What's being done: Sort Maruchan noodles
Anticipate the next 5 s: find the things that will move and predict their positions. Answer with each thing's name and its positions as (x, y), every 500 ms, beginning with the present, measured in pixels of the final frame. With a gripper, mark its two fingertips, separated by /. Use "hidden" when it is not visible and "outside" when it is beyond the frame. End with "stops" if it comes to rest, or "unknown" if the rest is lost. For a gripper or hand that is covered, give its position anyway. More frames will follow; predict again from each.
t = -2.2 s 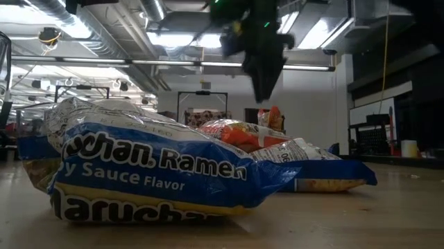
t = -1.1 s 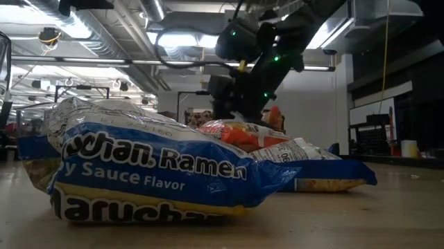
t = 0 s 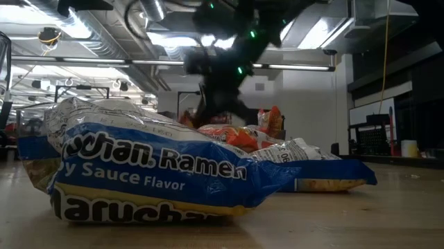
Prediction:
red ramen packet: (193, 136) (164, 80) (132, 68) (116, 81) (112, 107) (108, 119) stops
robot's left gripper: (114, 11)/outside (113, 11)/outside (103, 4)/outside (102, 5)/outside (102, 6)/outside (102, 11)/outside (113, 50)/(120, 44) (106, 84)/(118, 78) (104, 103)/(117, 99) (99, 114)/(112, 111) (100, 118)/(108, 116)
robot's right gripper: (195, 124)/(195, 124) (174, 59)/(174, 59) (145, 39)/(145, 39) (128, 65)/(128, 65) (132, 53)/(139, 61) (127, 34)/(134, 39) (163, 48)/(168, 51) (193, 29)/(196, 33) (202, 36)/(204, 40) stops

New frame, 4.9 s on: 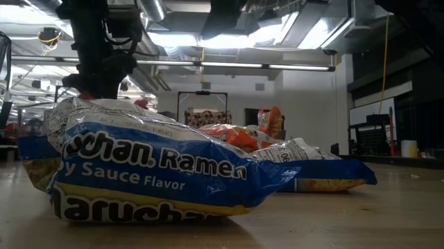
red ramen packet: (110, 119) (107, 113) (105, 107) (100, 98) (96, 97) (102, 105) (108, 113) (109, 114) (106, 111) stops
robot's left gripper: (99, 118)/(109, 116) (105, 116)/(105, 116) (112, 106)/(112, 106) (114, 83)/(114, 83) (103, 85)/(103, 85) (110, 93)/(110, 93) (114, 103)/(114, 103) (117, 105)/(117, 105) (115, 101)/(115, 101) (111, 96)/(111, 96) (113, 96)/(113, 96)

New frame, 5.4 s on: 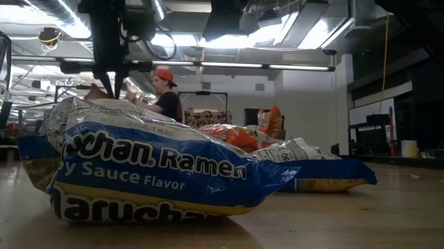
robot's left gripper: (116, 108)/(116, 108) (114, 104)/(114, 104) (107, 99)/(107, 99) (116, 103)/(116, 103) (121, 115)/(121, 115) (137, 114)/(135, 114) (144, 112)/(136, 114) (151, 95)/(148, 99) outside outside outside
robot's right gripper: (204, 38)/(207, 43) (204, 38)/(207, 43) (203, 37)/(205, 42) (203, 38)/(206, 42) (203, 38)/(206, 42) (202, 36)/(205, 41) (202, 35)/(205, 41) (194, 27)/(197, 33) (247, 87)/(250, 89) (286, 106)/(290, 109) (260, 101)/(259, 114)

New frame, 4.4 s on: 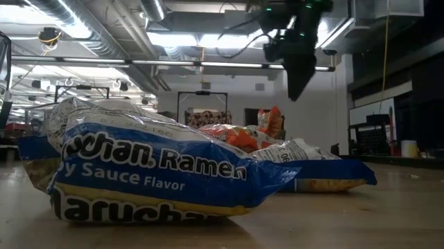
orange ramen packet: (236, 142) (236, 142) (236, 142) (239, 145) (242, 148) (243, 150) (243, 152) (244, 155) (242, 144) (229, 111) (229, 89)
blue ramen packet: (307, 167) (307, 167) (307, 167) (309, 168) (311, 168) (312, 168) (312, 168) (314, 168) (318, 168) stops
robot's right gripper: (290, 100)/(293, 101) (265, 112)/(268, 122) (245, 98)/(232, 102) (211, 124)/(210, 117) (236, 145)/(237, 131) (205, 93)/(215, 96) (234, 157)/(235, 143) (262, 171)/(265, 158) (242, 145)/(242, 145) (207, 83)/(207, 84) (225, 74)/(225, 74)

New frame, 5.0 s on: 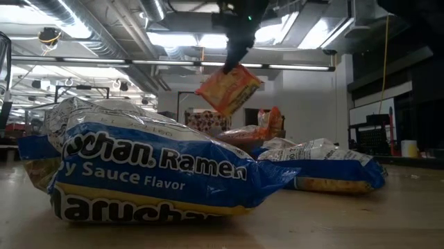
orange ramen packet: (229, 89) (236, 104) (231, 116) (229, 117) (228, 120) (232, 125) (240, 127) stops
robot's left gripper: outside (116, 3)/(119, 0) (112, 4)/(117, 2) (112, 4)/(117, 2) (112, 4)/(117, 2) (112, 4)/(117, 2) (112, 4)/(117, 2) (112, 4)/(117, 2) (112, 4)/(117, 2) (115, 5)/(119, 2) (117, 3)/outside
robot's right gripper: (225, 74)/(225, 74) (233, 89)/(233, 89) (228, 102)/(228, 102) (226, 100)/(226, 100) (229, 111)/(229, 111) (239, 122)/(239, 123) (248, 115)/(246, 118) (229, 103)/(231, 105) (243, 123)/(245, 124) (267, 76)/(271, 80) (316, 108)/(332, 115)

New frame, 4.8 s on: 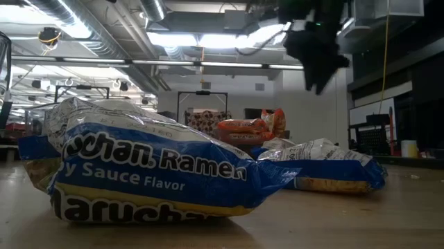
blue ramen packet: hidden hidden (272, 160) (253, 131) (233, 91) (187, 41) (135, 18) hidden (25, 5) (14, 28) hidden
robot's left gripper: (116, 5)/(119, 1) (117, 3)/outside (117, 3)/outside (117, 4)/(119, 0) (119, 1)/outside outside outside outside outside outside (114, 2)/outside
robot's right gripper: (307, 92)/(315, 95) (305, 139)/(336, 154) (287, 151)/(309, 166) (280, 142)/(281, 143) (241, 77)/(241, 77) (208, 7)/(208, 8) outside outside outside outside outside

